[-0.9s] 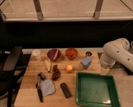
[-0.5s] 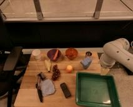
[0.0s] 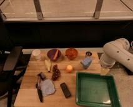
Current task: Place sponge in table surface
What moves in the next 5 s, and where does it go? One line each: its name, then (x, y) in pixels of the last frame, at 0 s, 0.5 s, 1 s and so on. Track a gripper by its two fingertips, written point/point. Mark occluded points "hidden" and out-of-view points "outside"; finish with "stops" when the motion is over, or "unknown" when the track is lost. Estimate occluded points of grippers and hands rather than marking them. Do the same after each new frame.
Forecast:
blue sponge: (86, 61) (86, 61) (86, 61) (86, 61) (86, 61) (86, 61) (86, 61) (85, 61) (83, 61) (81, 60) (76, 68)
robot's right gripper: (102, 76)/(99, 63) (102, 76)/(99, 63) (102, 76)/(99, 63) (102, 75)/(99, 63) (95, 69)/(89, 58) (90, 66)/(83, 57) (88, 66)/(80, 58) (87, 66)/(80, 59) (85, 62)/(83, 60) (82, 61)/(81, 60) (76, 67)/(76, 67)

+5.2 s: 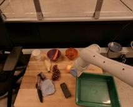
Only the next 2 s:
blue sponge: (74, 72) (73, 74) (69, 75) (63, 77) (62, 78)
robot's right gripper: (75, 72)/(74, 71) (73, 74)/(72, 74) (70, 75)/(69, 75) (63, 78)/(62, 77) (65, 81)/(58, 76)

